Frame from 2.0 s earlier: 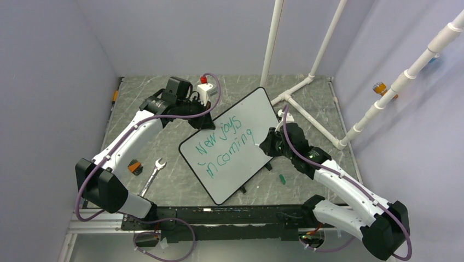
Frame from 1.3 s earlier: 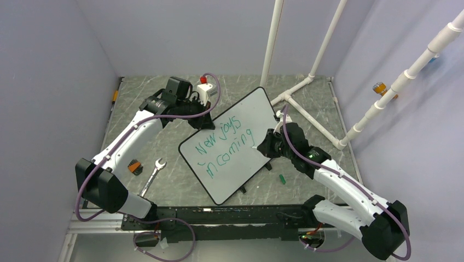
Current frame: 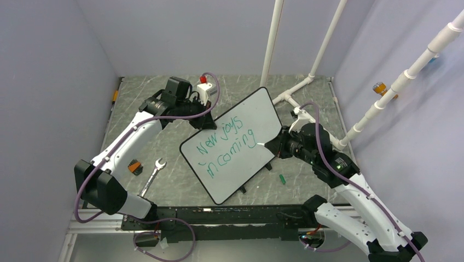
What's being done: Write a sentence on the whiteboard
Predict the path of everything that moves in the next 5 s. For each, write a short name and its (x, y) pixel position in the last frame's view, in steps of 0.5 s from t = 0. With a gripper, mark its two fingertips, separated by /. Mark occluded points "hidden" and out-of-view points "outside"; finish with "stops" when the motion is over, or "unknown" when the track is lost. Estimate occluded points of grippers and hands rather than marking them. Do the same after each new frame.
white marker pen: (268, 145) (271, 146) (273, 148) (275, 146) (280, 140) (292, 117) (308, 101) (316, 103) (318, 106) (317, 109) (316, 112)
robot's left gripper: (216, 127)/(216, 127) (214, 126)/(215, 127) (209, 130)/(212, 133) (209, 127)/(214, 132) (210, 118)/(215, 123) (231, 135)/(234, 143) (257, 160)/(256, 169) (279, 184)/(273, 192) (286, 182)/(280, 189) (285, 181)/(280, 185) (281, 183)/(278, 185)
robot's right gripper: (266, 144)/(268, 144) (269, 145)/(271, 145) (271, 147)/(273, 146) (271, 147)/(273, 147) (277, 141)/(279, 140) (289, 112)/(291, 112) (308, 96)/(310, 96) (315, 100)/(317, 100) (316, 103)/(319, 104) (316, 107)/(318, 108) (315, 109)/(317, 110)

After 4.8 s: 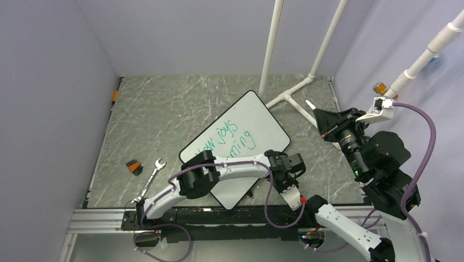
white marker pen: (317, 111) (314, 113) (313, 113) (312, 113) (312, 112) (305, 112) (284, 113) (264, 115) (250, 114) (242, 109) (235, 109)
green marker cap: hidden hidden hidden hidden hidden (273, 159) (250, 133) (226, 108) (216, 101) (214, 102) (213, 105)
robot's left gripper: (283, 182)/(278, 185) (280, 184)/(278, 185) (278, 185)/(277, 187) (270, 191)/(270, 191) (281, 176)/(281, 176) (283, 155)/(283, 155) (250, 118)/(250, 118) (224, 100)/(224, 100) (211, 98)/(211, 98) (210, 97)/(210, 97) (209, 102)/(209, 102)
robot's right gripper: (315, 108)/(317, 109) (312, 111)/(314, 111) (312, 111)/(314, 111) (308, 110)/(310, 111) (310, 109)/(312, 109) (308, 108)/(310, 108) (286, 110)/(288, 110) (262, 113)/(263, 113) (248, 113)/(249, 112) (240, 108)/(241, 107) (234, 109)/(236, 108)

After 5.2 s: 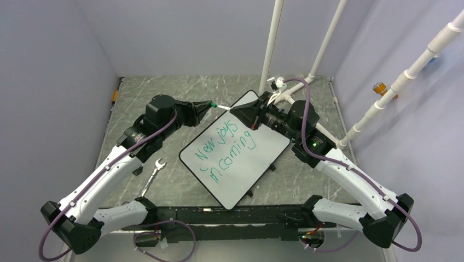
robot's right gripper: (231, 109)/(233, 108) (231, 108)/(233, 107) (230, 109)/(231, 108) (230, 109)/(232, 108) (232, 108)/(233, 107) (232, 108)/(233, 107) (231, 109)/(233, 108) (230, 108)/(232, 107) (226, 108)/(228, 107) (220, 110)/(222, 109) (218, 106)/(220, 105)

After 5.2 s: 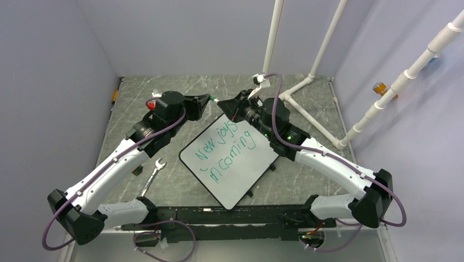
white marker pen: (225, 105) (224, 101) (225, 100) (227, 103) (229, 104) (230, 106) (231, 107) (218, 109) (164, 116) (140, 139) (150, 164)
green marker cap: (212, 98) (210, 93) (210, 92) (212, 96) (214, 98) (215, 100) (215, 100) (200, 100) (144, 106) (128, 123) hidden
robot's left gripper: (209, 96)/(209, 96) (207, 90)/(207, 90) (216, 97)/(216, 93) (217, 106)/(217, 98) (220, 106)/(220, 99) (225, 104)/(225, 102) (226, 103)/(226, 103) (212, 103)/(212, 103) (155, 104)/(155, 104) (128, 130)/(128, 130) (151, 153)/(151, 153)
robot's right gripper: (218, 103)/(220, 102) (217, 96)/(219, 96) (218, 97)/(220, 97) (225, 101)/(227, 100) (225, 103)/(227, 103) (226, 106)/(228, 106) (227, 108)/(231, 106) (229, 117)/(245, 107) (240, 117)/(259, 108) (244, 118)/(264, 111) (254, 120)/(274, 115)

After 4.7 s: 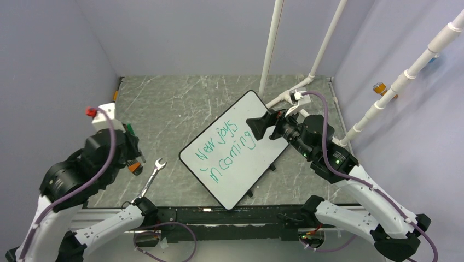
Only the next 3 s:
white marker pen: (138, 148) (155, 170) (165, 176) (168, 172) (171, 176) (175, 172) (183, 166)
green marker cap: (130, 130) hidden (161, 157) (162, 157) hidden hidden (175, 154)
robot's left gripper: (137, 137)/(137, 137) (154, 157)/(154, 157) (164, 164)/(164, 164) (166, 161)/(166, 161) (164, 168)/(165, 167) (153, 169)/(165, 158) (134, 144)/(154, 134)
robot's right gripper: (248, 119)/(268, 113) (255, 120)/(275, 115) (256, 120)/(277, 115) (255, 120)/(276, 116) (255, 122)/(276, 117) (258, 122)/(279, 117) (261, 124)/(281, 121)

